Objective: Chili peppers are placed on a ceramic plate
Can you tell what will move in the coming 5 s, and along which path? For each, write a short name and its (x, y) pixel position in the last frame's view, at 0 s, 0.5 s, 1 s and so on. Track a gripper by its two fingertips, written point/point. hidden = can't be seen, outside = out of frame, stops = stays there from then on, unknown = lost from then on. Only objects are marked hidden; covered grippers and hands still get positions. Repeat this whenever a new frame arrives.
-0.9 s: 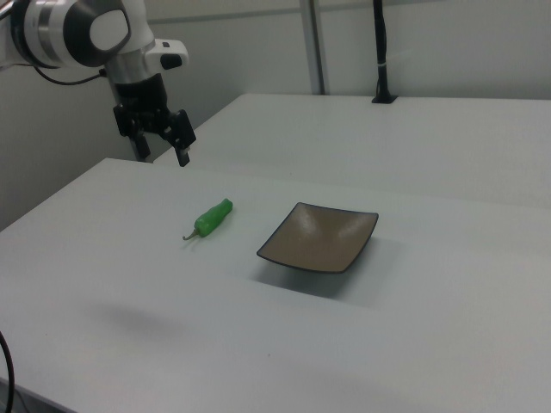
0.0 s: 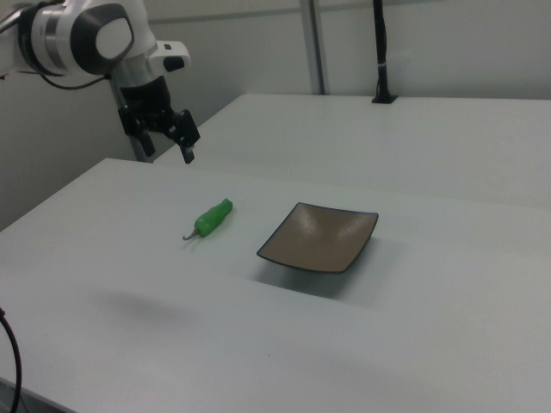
green chili pepper: (212, 219) (212, 219) (212, 219) (212, 219) (212, 219) (212, 219) (212, 219) (211, 217) (203, 194) (195, 171) (214, 161)
gripper: (190, 161)/(154, 154) (200, 156)/(167, 149) (207, 180)/(179, 171) (216, 198)/(191, 187) (226, 207)/(201, 196) (226, 216)/(201, 206) (224, 222)/(200, 214) (219, 224)/(208, 220) (217, 210)/(206, 206) (203, 179)/(192, 173) (214, 166)/(205, 156)

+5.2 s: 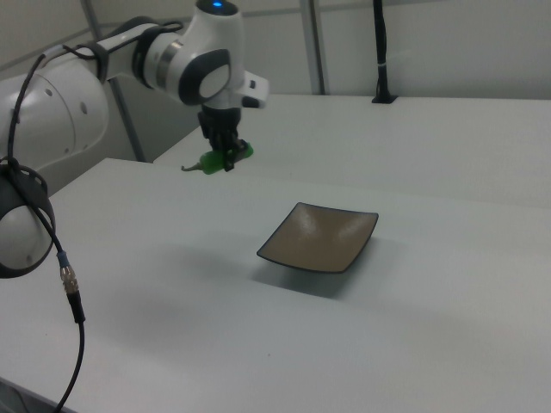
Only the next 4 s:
green chili pepper: (222, 159) (265, 186) (300, 209) (316, 225) (323, 232) (325, 235) stops
gripper: (229, 169)/(219, 159) (276, 188)/(262, 179) (317, 220)/(301, 214) (335, 233)/(319, 228) (341, 236)/(309, 225) (325, 214)/(288, 202) (257, 166)/(216, 155) (195, 154)/(155, 147) (197, 162)/(159, 156)

